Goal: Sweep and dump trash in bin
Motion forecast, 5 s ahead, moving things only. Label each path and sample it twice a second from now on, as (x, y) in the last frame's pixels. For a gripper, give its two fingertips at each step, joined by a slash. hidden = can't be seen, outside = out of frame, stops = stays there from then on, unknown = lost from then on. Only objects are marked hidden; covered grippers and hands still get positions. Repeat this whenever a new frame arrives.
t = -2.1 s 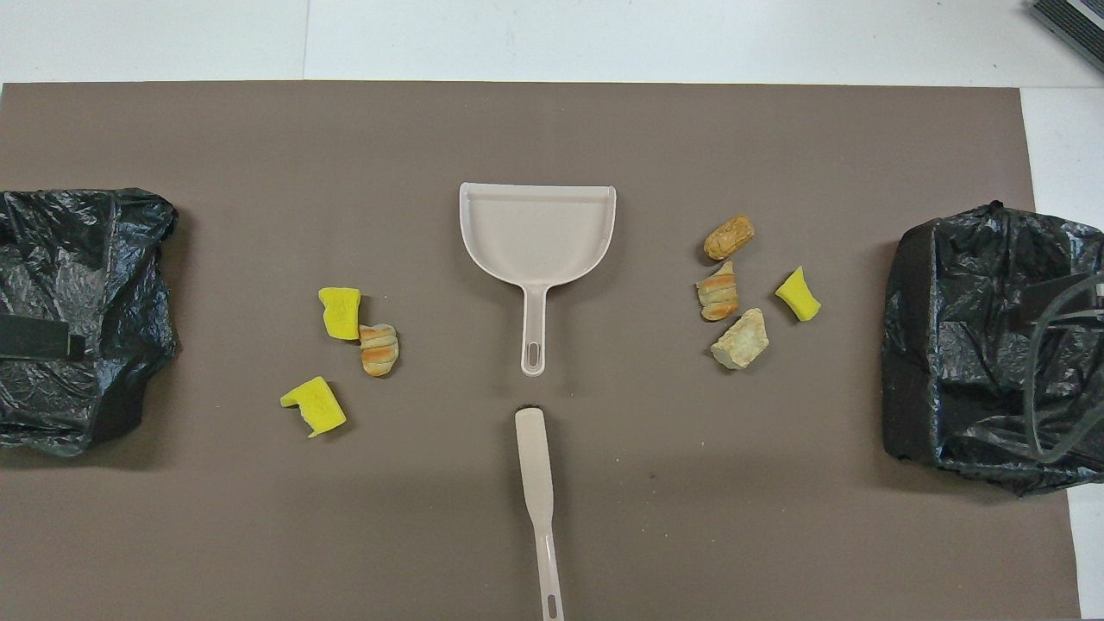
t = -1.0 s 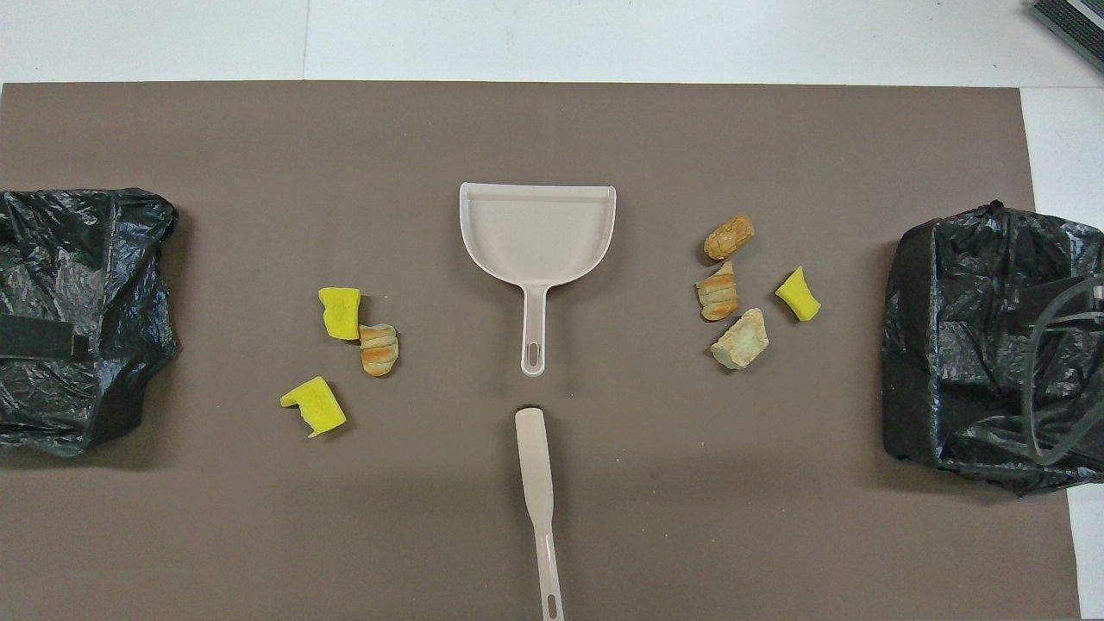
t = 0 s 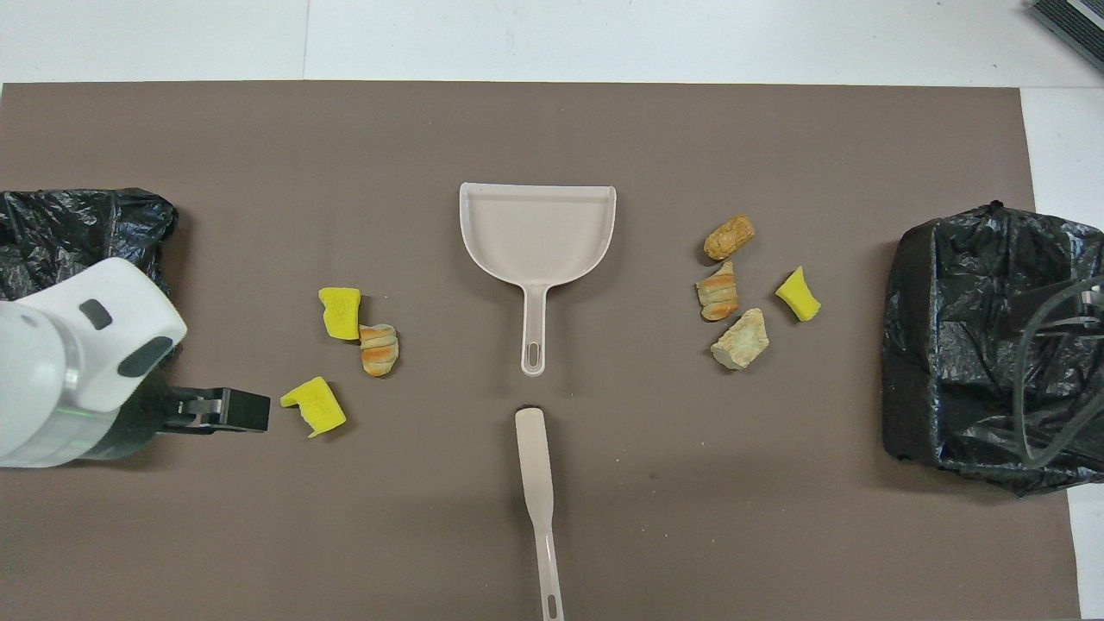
beige dustpan: (536, 245) (536, 245) (536, 245) (536, 245) (536, 245) (536, 245) (536, 245) (545, 242) (564, 221) (567, 251) (571, 284)
beige hand brush: (540, 507) (540, 507) (540, 507) (540, 507) (540, 507) (539, 508) (537, 509) (511, 522) (448, 505) (298, 464) (257, 463)
robot's left gripper: (254, 417)/(158, 419) (428, 449)/(342, 457) (541, 508)/(467, 518) (579, 530)/(513, 539) (579, 556)/(512, 564) (563, 560)/(527, 564) (549, 566)/(531, 567) (521, 585)/(502, 586) (466, 563)/(446, 566) (324, 508)/(303, 518) (275, 512)/(255, 522)
robot's right gripper: outside/(1012, 328) (1008, 328)/(912, 329) (860, 290)/(778, 289) (717, 286)/(646, 278) (637, 289)/(570, 273) (569, 315)/(507, 300) (559, 324)/(522, 316) (554, 320)/(533, 317) (597, 299)/(575, 301) (641, 321)/(620, 332) (670, 325)/(656, 344)

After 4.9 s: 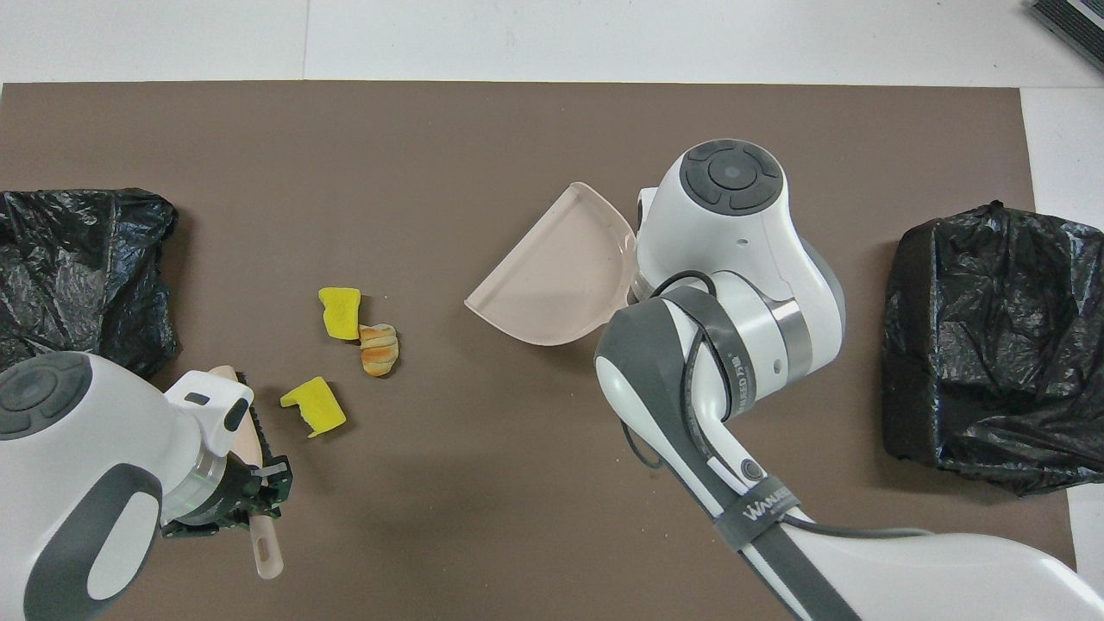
beige dustpan: (566, 276) (594, 316) (622, 356) (618, 364) (599, 369) stops
beige hand brush: (247, 466) (299, 450) (351, 435) (426, 433) (413, 398) (305, 333) (315, 308) (377, 338) (461, 391) (524, 414) (472, 400)
yellow sponge piece: (342, 312) (342, 313) (342, 314) (352, 307) (352, 307) (352, 307) (354, 307) (402, 338) (493, 386) (549, 421) (535, 421)
yellow sponge piece: (316, 405) (348, 397) (381, 388) (460, 383) (469, 386) (469, 386) (469, 386) (469, 386) (516, 415) (565, 411) (561, 404)
striped croissant piece: (378, 348) (383, 345) (388, 342) (437, 333) (441, 333) (442, 333) (442, 333) (446, 335) (501, 333) (589, 363) (616, 374)
robot's left gripper: (271, 508)/(251, 518) (313, 504)/(294, 513) (376, 476)/(358, 482) (445, 475)/(427, 480) (436, 448)/(416, 452) (310, 382)/(290, 383) (317, 355)/(299, 354) (381, 385)/(363, 384) (470, 437)/(453, 438) (537, 465)/(519, 464) (494, 441)/(476, 445)
robot's right gripper: (655, 327)/(640, 344) (702, 344)/(700, 367) (722, 335)/(724, 358) (717, 336)/(720, 359) (699, 346)/(700, 368) (698, 345)/(699, 368) (698, 351)/(699, 373) stops

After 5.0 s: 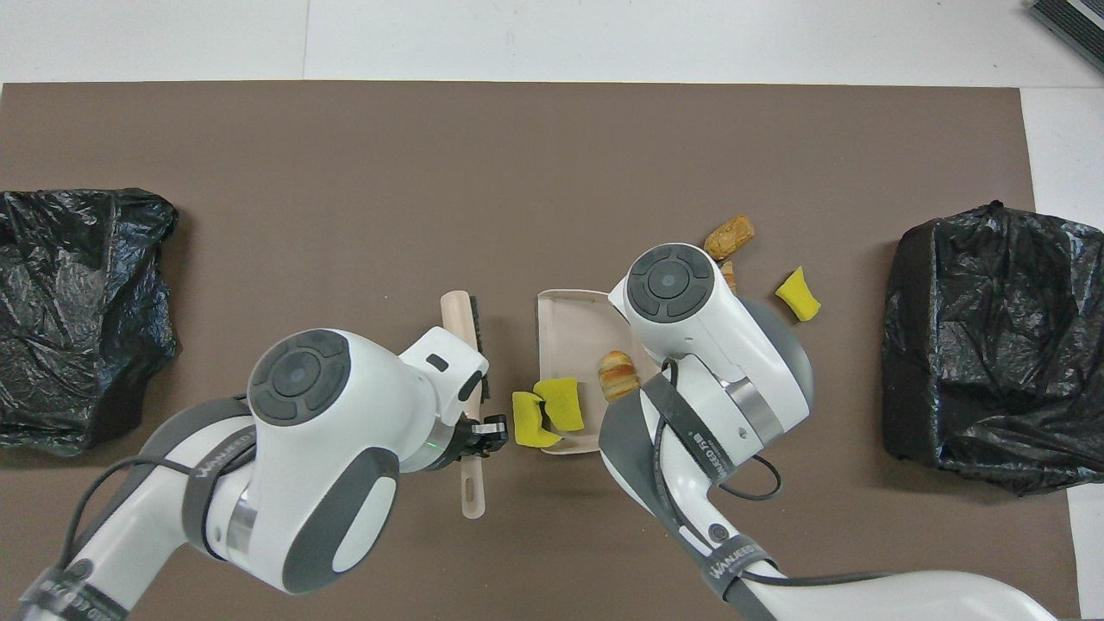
beige dustpan: (597, 371) (597, 371) (597, 371) (597, 371) (598, 369) (633, 342) (735, 314) (870, 312) (1008, 333) (1074, 331) (1075, 317)
beige hand brush: (466, 398) (455, 489) (511, 485) (527, 473) (460, 457) (455, 459) (491, 470) (508, 471) stops
yellow sponge piece: (533, 421) (533, 421) (547, 416) (563, 401) (566, 397) (600, 375) (699, 350) (834, 351) (985, 373) (1049, 369) (1010, 352)
yellow sponge piece: (561, 404) (561, 404) (574, 404) (589, 390) (592, 387) (627, 362) (727, 334) (861, 331) (1009, 353) (1081, 354) (1049, 340)
striped croissant piece: (618, 374) (618, 374) (618, 374) (628, 367) (630, 364) (665, 338) (764, 311) (892, 305) hidden hidden (1075, 329)
robot's left gripper: (483, 446)/(464, 450) (471, 538)/(452, 541) (524, 534)/(506, 535) (550, 518)/(532, 518) (484, 500)/(465, 504) (461, 509)/(441, 514) (515, 526)/(496, 528) (527, 517)/(508, 519) (522, 519)/(504, 521) (526, 493)/(464, 506) (447, 421)/(379, 440)
robot's right gripper: (699, 355)/(700, 377) (699, 355)/(700, 378) (699, 355)/(700, 378) (699, 355)/(700, 378) (700, 355)/(700, 377) (728, 329)/(728, 352) (844, 286)/(848, 310) (989, 270)/(996, 295) outside outside outside

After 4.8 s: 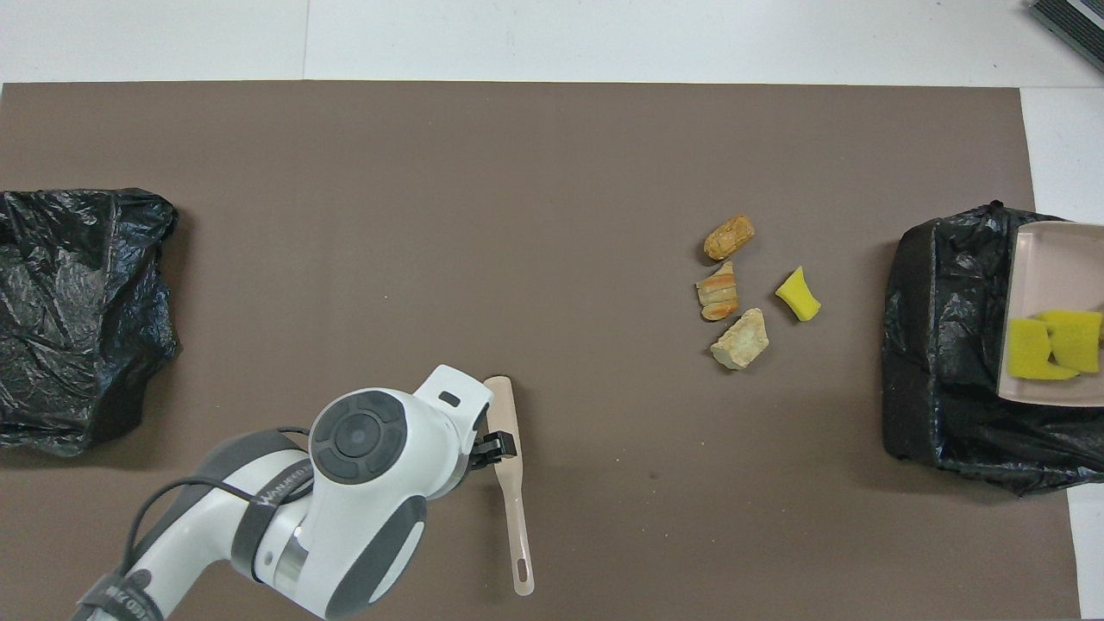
beige dustpan: (1070, 314) (1080, 319) (1079, 321) (1060, 316) (995, 299) (937, 260) (824, 238) (674, 243) (572, 235) (540, 233) (528, 233)
yellow sponge piece: (1033, 350) (985, 353) (957, 355) (957, 355) hidden (957, 355) hidden (957, 355) stops
yellow sponge piece: (1075, 340) (1021, 341) (990, 342) hidden hidden (990, 342) hidden (990, 342) stops
striped croissant piece: (1102, 331) (1046, 326) (1013, 323) hidden hidden hidden hidden (1013, 323) stops
robot's left gripper: (495, 454)/(430, 473) (376, 410)/(302, 425) (248, 371)/(167, 379) (149, 356)/(49, 366) (130, 345)/(29, 355) (129, 341)/(27, 349) (129, 341)/(27, 349) (129, 341)/(27, 349) (129, 341)/(27, 349) (129, 340)/(27, 348) (128, 326)/(26, 334)
robot's right gripper: outside outside outside outside outside (1063, 339)/(1038, 357) (886, 341)/(858, 346) (698, 340)/(673, 339) (579, 314)/(556, 310) (532, 309)/(502, 304) (555, 330)/(487, 323)

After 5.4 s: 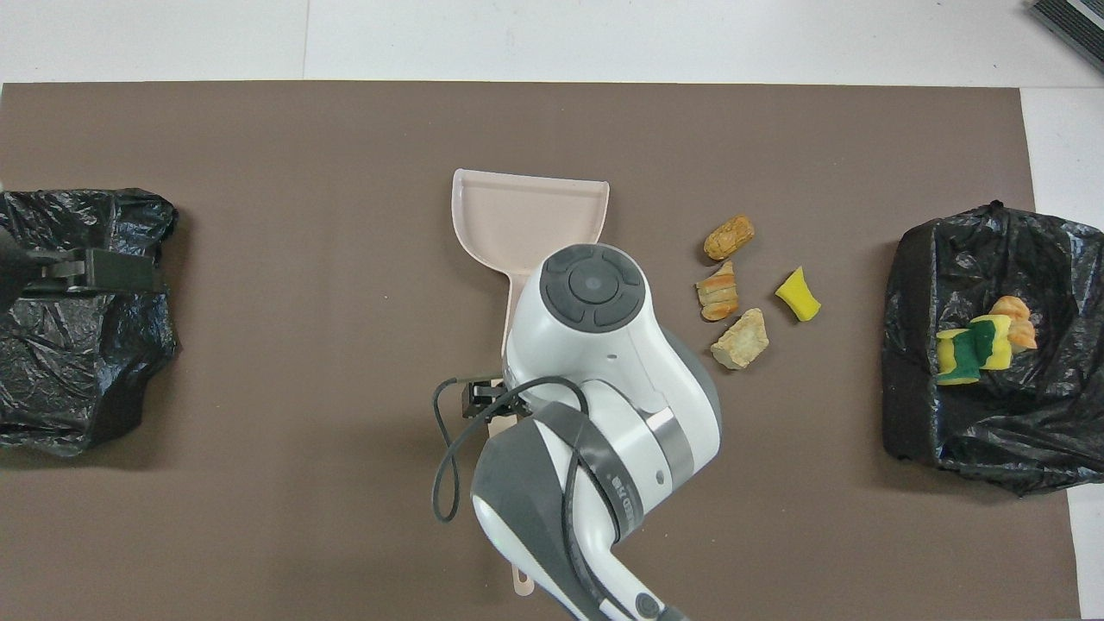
beige dustpan: (528, 233) (528, 233) (528, 233) (528, 233) (528, 233) (528, 233) (527, 231) (506, 221) (441, 218) (442, 262) (446, 296)
beige hand brush: (509, 478) (509, 478) (509, 478) (520, 478) (563, 474) (651, 448) (739, 393) (819, 339) (828, 333) (769, 342) (712, 348)
striped croissant piece: (718, 293) (718, 293) (718, 293) (718, 293) (718, 293) (718, 293) (718, 293) (718, 293) (718, 293) (706, 294) (650, 299)
pale bread chunk: (740, 340) (740, 340) (740, 340) (740, 340) (740, 340) (740, 340) (740, 340) (740, 340) (739, 341) (727, 347) (684, 365)
small yellow sponge wedge: (797, 295) (797, 295) (797, 295) (797, 295) (797, 295) (797, 295) (797, 295) (799, 295) (792, 293) (737, 295) (682, 303)
robot's left gripper: (156, 276)/(58, 284) (328, 230)/(244, 245) (469, 243)/(394, 252) (508, 249)/(439, 256) (538, 305)/(472, 306) (543, 323)/(483, 323) (523, 325)/(501, 324) (466, 317)/(444, 309) (359, 294)/(341, 277) (327, 310)/(319, 289) (331, 341)/(324, 320)
robot's right gripper: (567, 412)/(495, 416) (552, 499)/(483, 509) (543, 526)/(485, 533) (528, 534)/(509, 536) (577, 545)/(557, 545) (656, 506)/(637, 502) (742, 452)/(723, 448) (845, 394)/(826, 394) (860, 387)/(842, 388) (790, 393)/(773, 396) (741, 399)/(725, 403)

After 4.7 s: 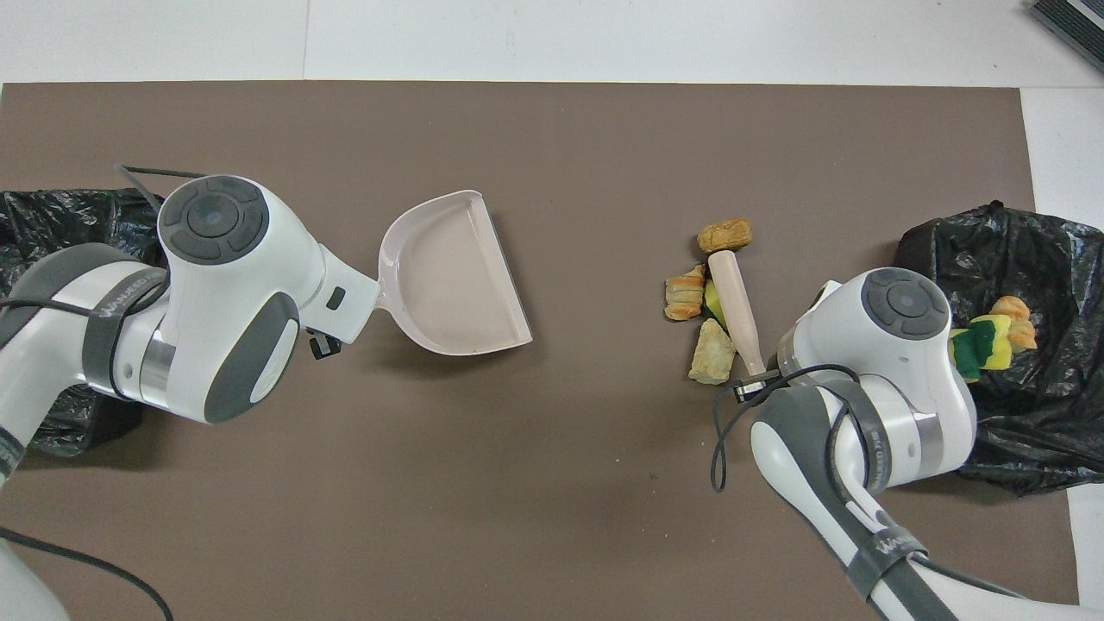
beige dustpan: (445, 279) (447, 305) stops
beige hand brush: (747, 343) (691, 350) (639, 348) (735, 298) (788, 267) (754, 277) (663, 303) (560, 346) (521, 383) (621, 393) (674, 417)
golden brown nugget: (724, 235) (724, 236) (724, 236) (723, 236) (715, 238) (673, 247) (581, 262) (502, 272) (467, 285) stops
striped croissant piece: (685, 295) (630, 302) (575, 297) (574, 297) (574, 297) (574, 297) (566, 302) (484, 326) (442, 339) stops
pale bread chunk: (711, 354) (668, 372) (632, 374) (636, 374) (638, 374) (638, 374) (638, 374) hidden hidden hidden (637, 374)
small yellow sponge wedge: (716, 298) (661, 305) (610, 305) (698, 258) (747, 231) (711, 242) (622, 266) (512, 300) (462, 319) (586, 337) (622, 337)
robot's left gripper: (330, 323)/(322, 301) (336, 347)/(329, 326) stops
robot's right gripper: (773, 394)/(756, 398) (715, 402)/(699, 406) (659, 403)/(642, 404) (761, 349)/(743, 351) (829, 319)/(811, 321) (782, 328)/(766, 331) (689, 354)/(674, 359) (585, 394)/(569, 400) (544, 446)/(526, 450) (644, 453)/(625, 453) (689, 481)/(670, 480)

